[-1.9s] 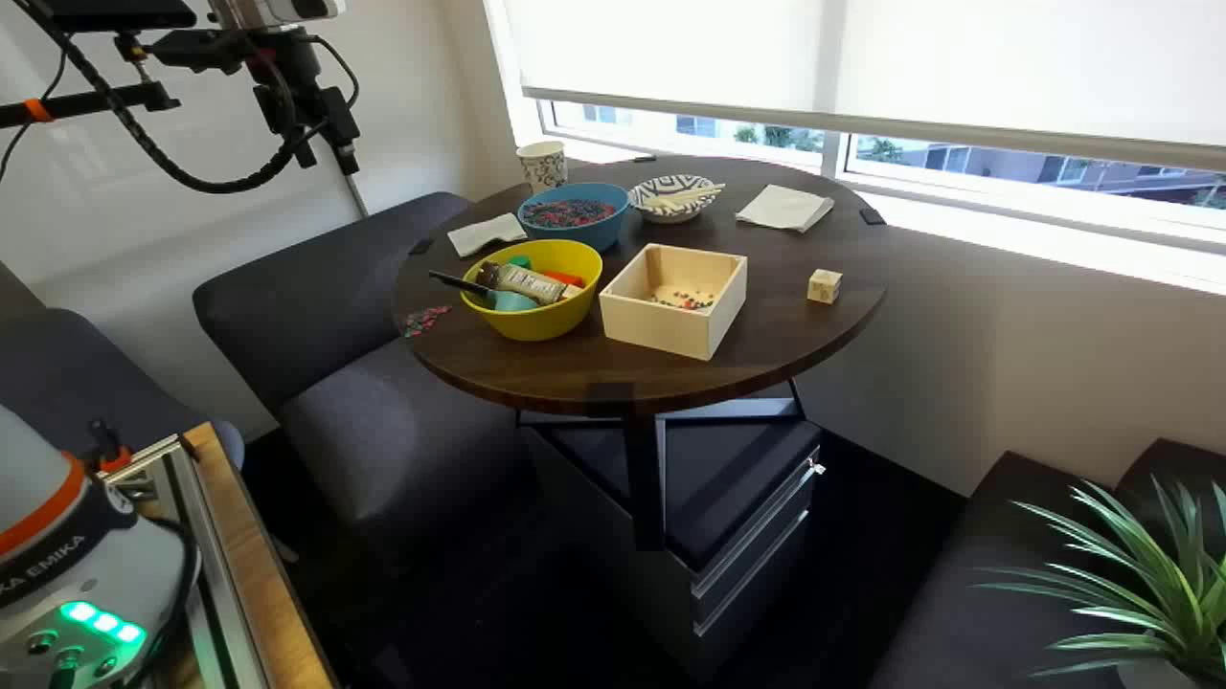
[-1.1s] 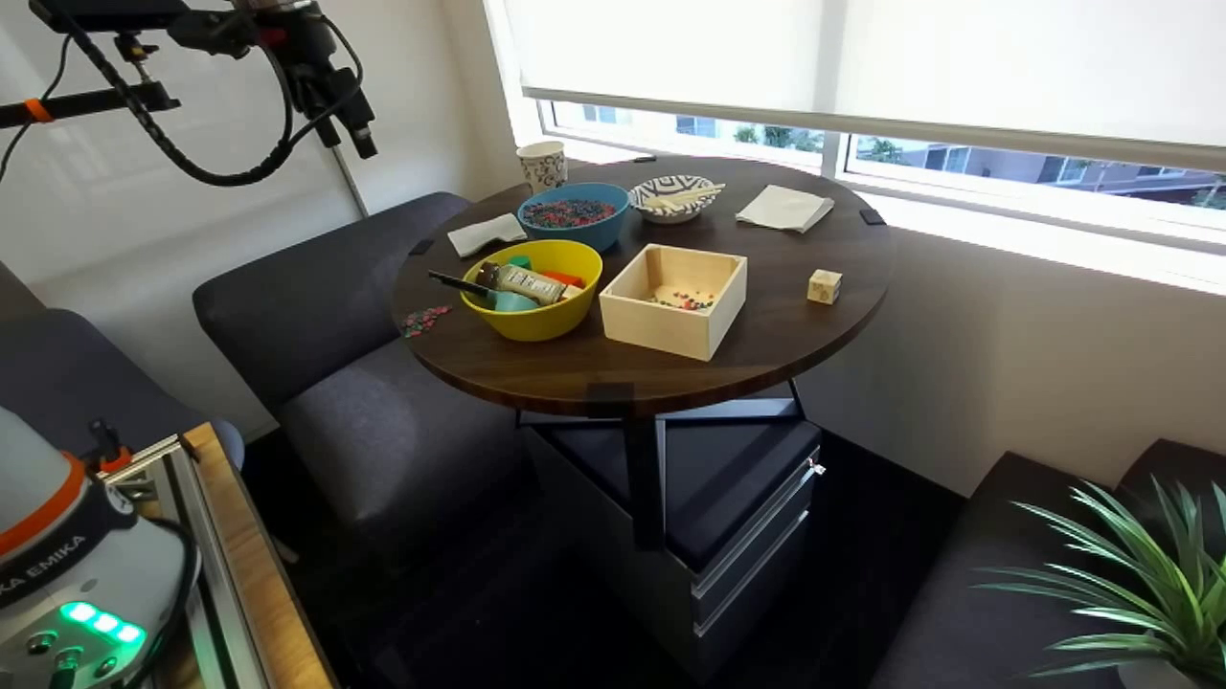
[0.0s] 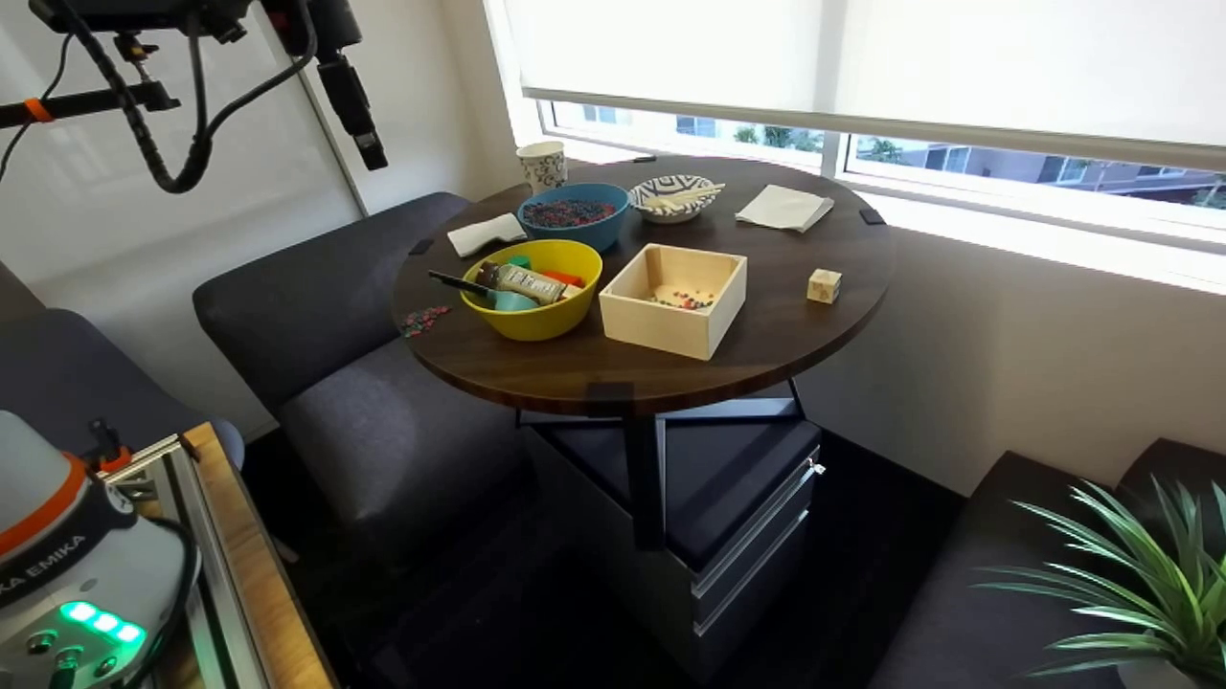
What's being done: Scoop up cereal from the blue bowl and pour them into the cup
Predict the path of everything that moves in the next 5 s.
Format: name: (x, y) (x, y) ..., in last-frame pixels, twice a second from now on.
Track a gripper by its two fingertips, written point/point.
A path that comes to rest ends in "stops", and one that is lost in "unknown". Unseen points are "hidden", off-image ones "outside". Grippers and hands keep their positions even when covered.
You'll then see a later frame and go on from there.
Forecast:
gripper: (381, 166)/(376, 153) (358, 175)/(368, 156) (377, 188)/(403, 159) (368, 226)/(412, 197) (377, 226)/(419, 194) (393, 260)/(432, 220) (405, 271)/(446, 232) (407, 280)/(448, 241) (426, 291)/(464, 250) (444, 296)/(473, 261) (461, 285)/(469, 274)

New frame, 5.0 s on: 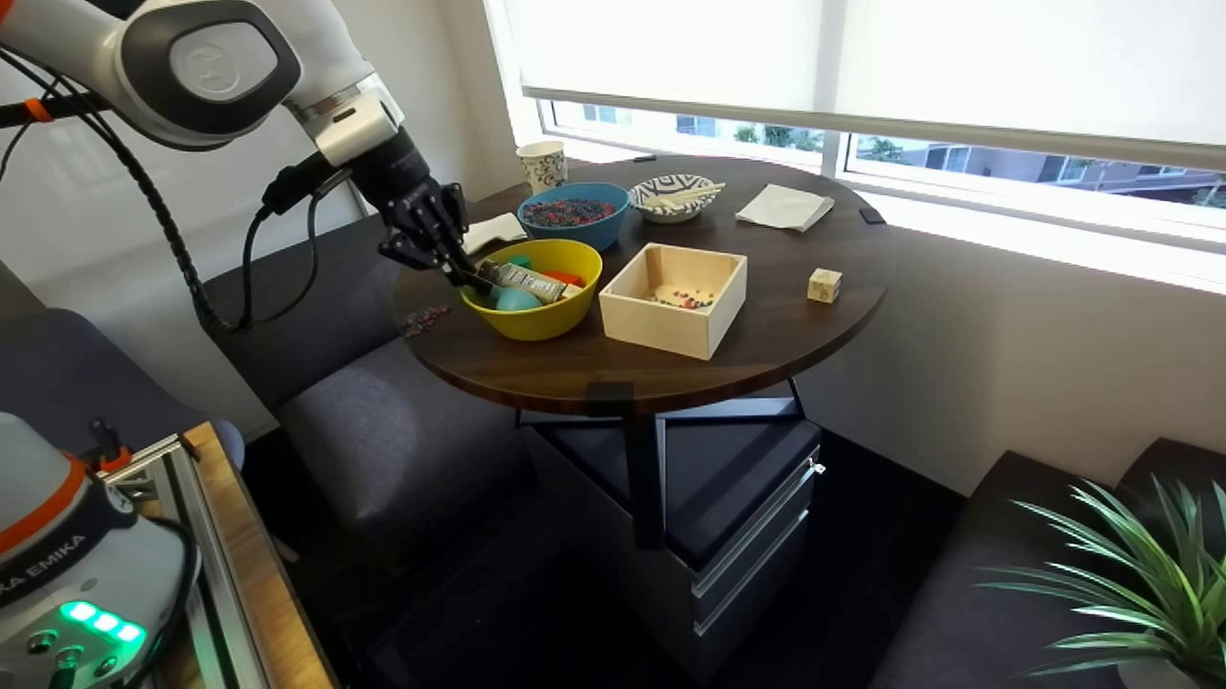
teal scoop with black handle: (496, 293) (493, 291) (488, 290) (490, 286) (488, 262) (472, 222) (456, 181) (449, 143) (453, 138) (468, 152) (521, 155)
gripper: (461, 285)/(469, 274) (460, 274)/(463, 270) (444, 284)/(459, 260) (451, 277)/(455, 270) (443, 271)/(445, 267) (414, 206)/(414, 202) (406, 188)/(406, 184) (394, 124)/(392, 121) (407, 125)/(405, 122) (423, 134)/(420, 131) (489, 130)/(486, 128)

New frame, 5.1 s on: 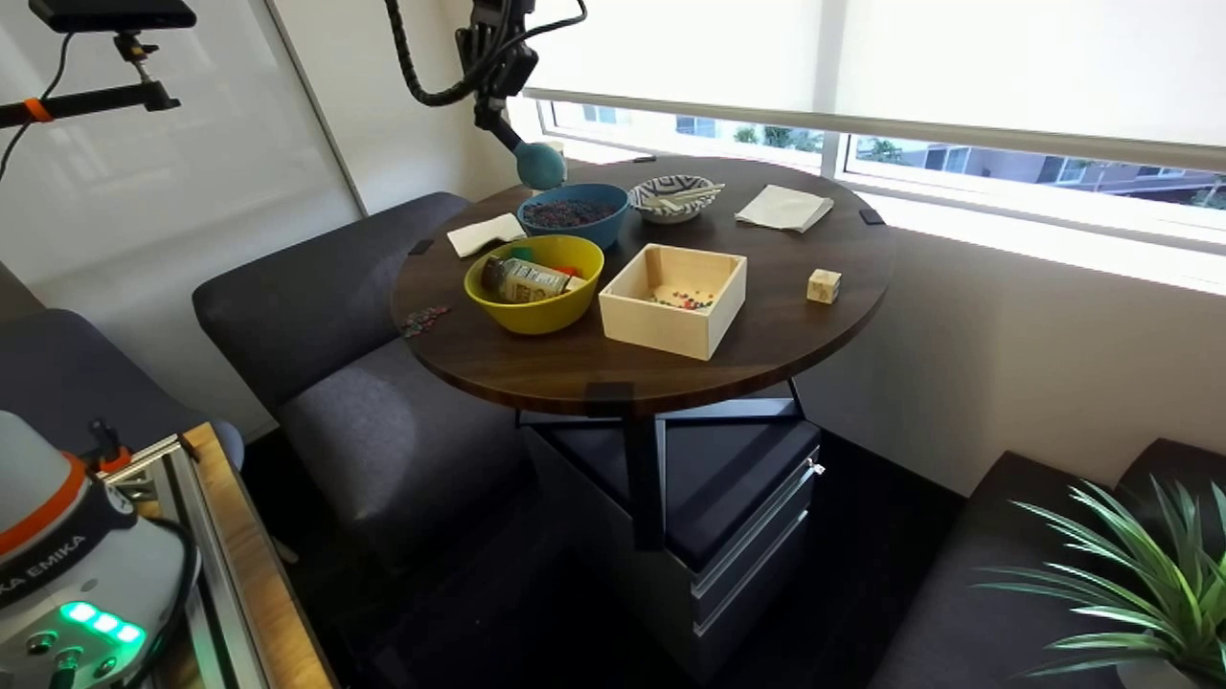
teal scoop with black handle: (529, 155) (547, 169) (566, 182) (583, 195) (591, 202) (576, 211) (557, 216) (541, 215) (520, 204) (515, 190) (522, 174)
blue bowl of cereal: (573, 216) (573, 216) (573, 216) (575, 217) (582, 218) (581, 218) (575, 218) (564, 218) (552, 217) stops
gripper: (490, 131)/(486, 129) (529, 140)/(525, 139) (543, 169)/(539, 169) (560, 183)/(556, 183) (568, 186)/(563, 187) (555, 196)/(550, 197) (532, 201)/(527, 201) (520, 201)/(516, 200) (491, 186)/(488, 183) (486, 174)/(484, 170) (499, 162)/(497, 157)

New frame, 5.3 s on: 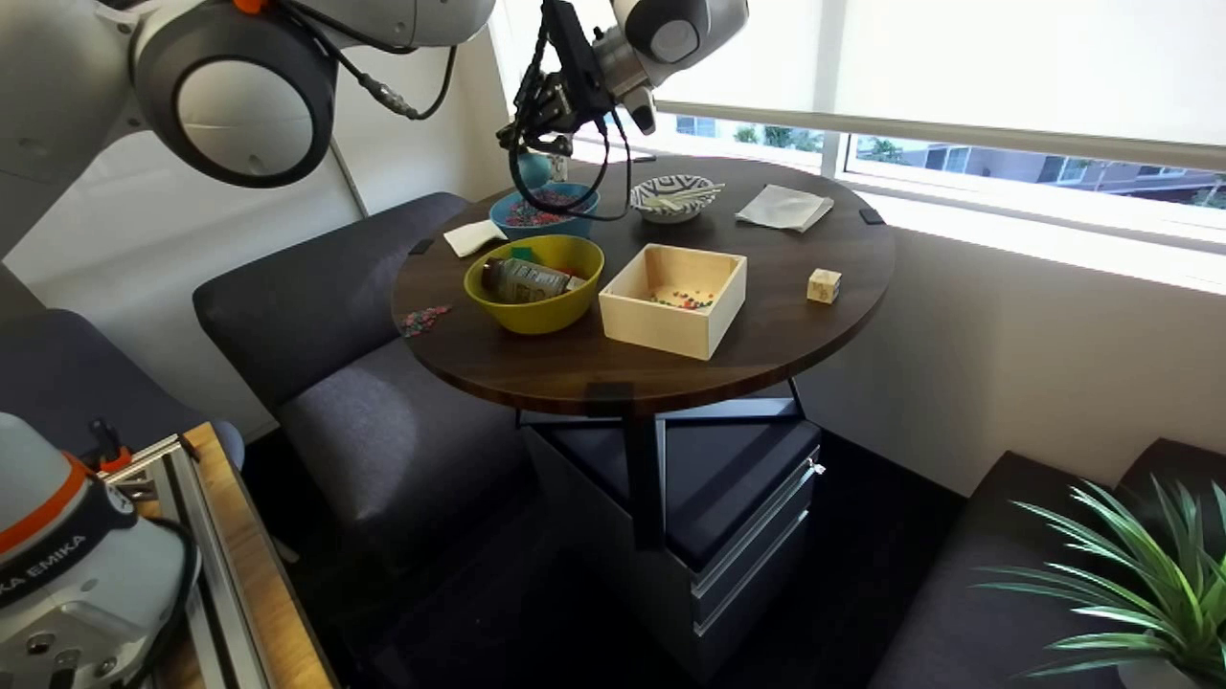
teal scoop with black handle: (527, 165) (512, 126) (494, 90) (498, 77) (510, 83) (511, 112) (510, 126) (520, 123) (521, 130) stops
gripper: (503, 150)/(501, 145) (494, 122)/(492, 116) (477, 89)/(474, 84) (474, 63)/(471, 57) (488, 79)/(485, 74) (491, 112)/(488, 107) (490, 121)/(487, 117) (499, 118)/(496, 114) (499, 124)/(496, 121) (501, 129)/(497, 126) (499, 135)/(495, 132)

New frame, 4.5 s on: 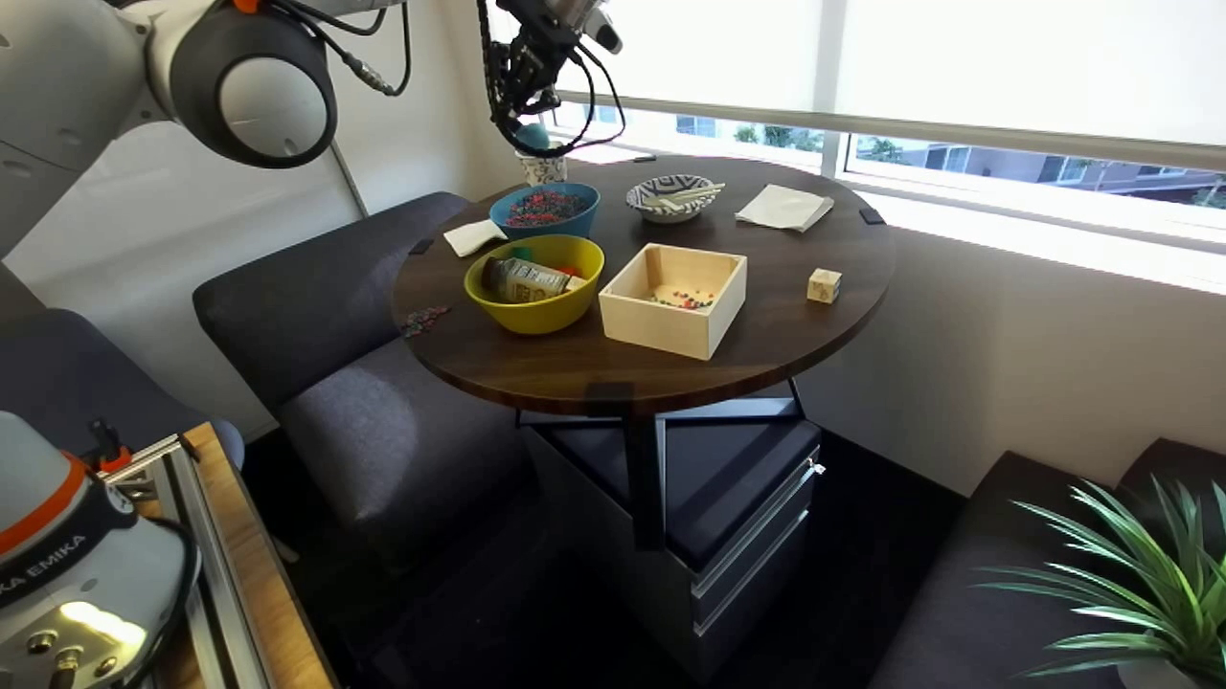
teal scoop with black handle: (525, 134) (522, 139) (518, 144) (525, 147) (523, 142) (523, 140) (531, 136) (534, 129) (536, 121) (541, 115) (559, 94)
gripper: (501, 130)/(498, 126) (499, 135)/(495, 132) (493, 140)/(489, 137) (502, 145)/(498, 143) (503, 138)/(499, 136) (501, 134)/(496, 133) (512, 132)/(507, 131) (509, 119)/(504, 118) (514, 113)/(509, 114) (521, 107)/(517, 108) (519, 100)/(514, 101)

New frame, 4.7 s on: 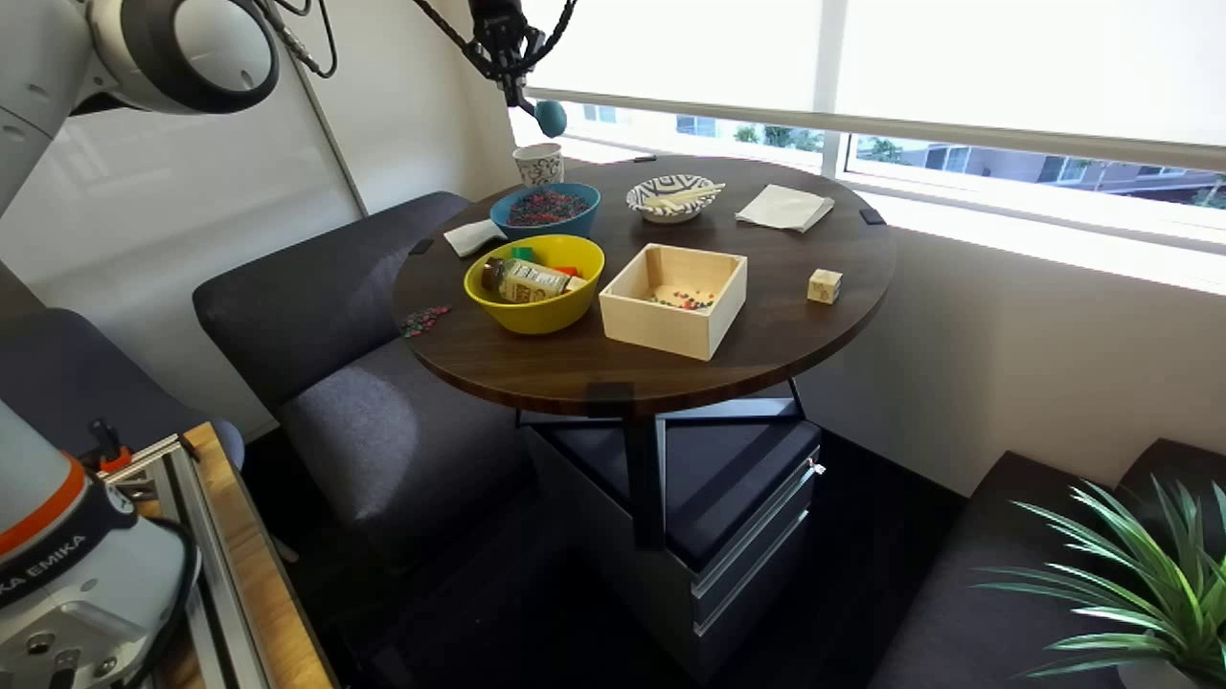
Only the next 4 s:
teal scoop with black handle: (542, 113) (568, 84) (593, 56) (605, 56) (634, 117) (631, 129) (659, 144) (647, 166) (647, 189)
gripper: (520, 106)/(516, 107) (518, 94)/(513, 95) (565, 45)/(560, 44) (578, 56)/(572, 55) (607, 124)/(602, 121) (597, 131)/(594, 127) (622, 143)/(620, 139) (612, 157)/(609, 151) (623, 166)/(609, 138)

